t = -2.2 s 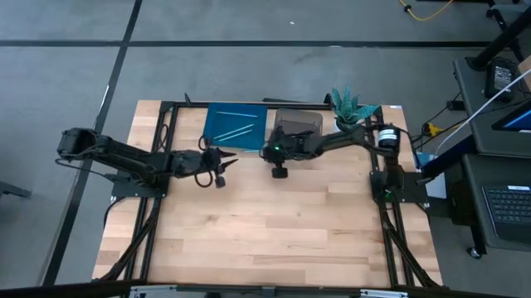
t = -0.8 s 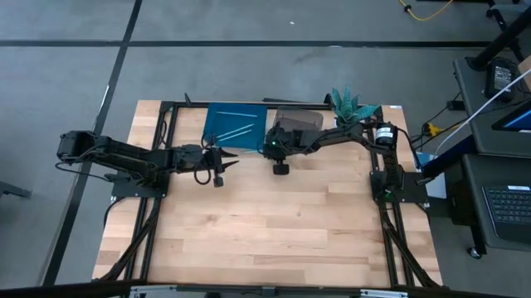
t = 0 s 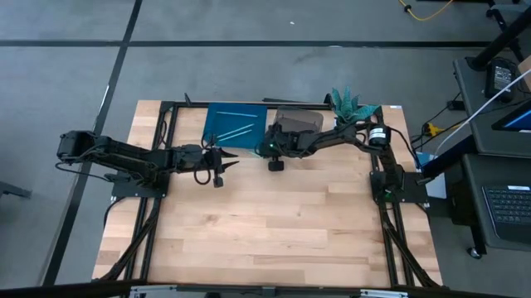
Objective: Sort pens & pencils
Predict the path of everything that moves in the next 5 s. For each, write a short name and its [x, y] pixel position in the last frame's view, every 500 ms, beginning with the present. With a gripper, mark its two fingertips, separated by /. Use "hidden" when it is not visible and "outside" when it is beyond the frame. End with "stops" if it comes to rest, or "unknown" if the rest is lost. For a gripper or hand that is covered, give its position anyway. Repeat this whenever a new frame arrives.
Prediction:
light teal pen: [270, 152] [273, 156] [272, 166] [267, 182] [262, 197] stops
robot's left gripper: [239, 157]/[239, 161] [239, 157]/[239, 161] [239, 159]/[240, 164] [240, 163]/[240, 167] [240, 169]/[240, 173] [240, 179]/[240, 183] [247, 184]/[247, 188] [253, 195]/[253, 199] [255, 197]/[255, 201] stops
robot's right gripper: [267, 149]/[267, 147] [265, 158]/[264, 157] [261, 173]/[261, 171] [258, 188]/[258, 186] [258, 178]/[257, 177] [276, 159]/[277, 157] [291, 162]/[291, 160] [294, 159]/[294, 157] [297, 157]/[298, 155] stops

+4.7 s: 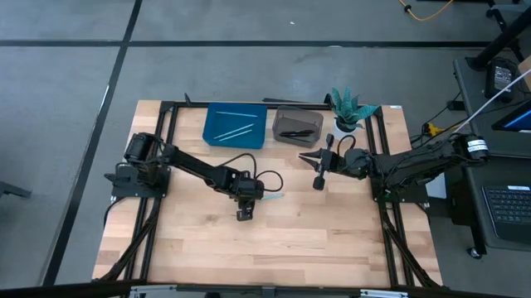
light teal pen: [262, 198] [262, 198] [262, 198] [262, 199] [263, 200] [262, 199] [259, 182] [256, 164] [252, 147] [244, 128] [236, 123]
robot's left gripper: [253, 199]/[253, 203] [253, 200]/[253, 204] [252, 200]/[252, 204] [252, 202]/[252, 202] [252, 202]/[252, 203] [253, 200]/[253, 201] [253, 193]/[253, 194] [248, 169]/[248, 170] [245, 150]/[246, 151] [238, 132]/[238, 133] [228, 128]/[228, 129]

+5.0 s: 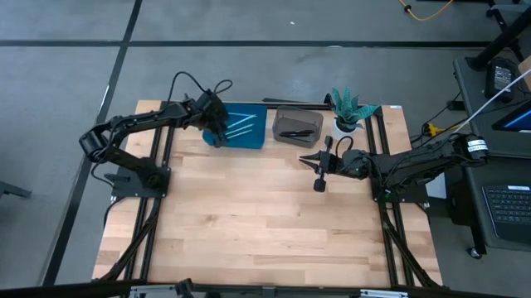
robot's left gripper: [228, 128]/[228, 129] [224, 134]/[225, 135] [225, 136]/[225, 137] [225, 135]/[226, 137] [227, 135]/[228, 138] [235, 141]/[235, 145] [224, 176]/[223, 181] [219, 193]/[218, 198] [216, 200]/[214, 204] stops
robot's right gripper: [299, 160]/[300, 158] [299, 159]/[299, 158] [299, 159]/[299, 157] [299, 159]/[299, 157] [299, 159]/[299, 157] [300, 161]/[300, 159] [321, 171]/[321, 169] [329, 182]/[329, 180] [330, 188]/[331, 186] [338, 181]/[338, 179] [341, 195]/[340, 193]

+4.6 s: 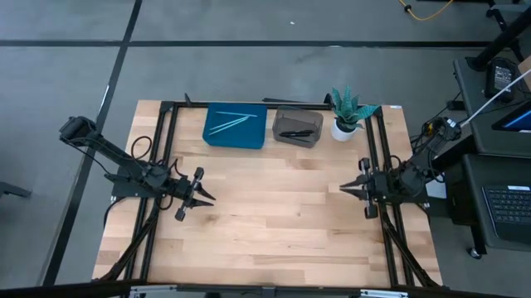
robot's left gripper: [216, 201]/[214, 205] [216, 201]/[214, 205] [216, 201]/[214, 205] [210, 186]/[209, 190] [212, 171]/[211, 175] [213, 165]/[213, 169] stops
robot's right gripper: [339, 187]/[339, 185] [342, 198]/[342, 196] [341, 201]/[341, 199] [341, 201]/[340, 199] [340, 199]/[340, 197] stops

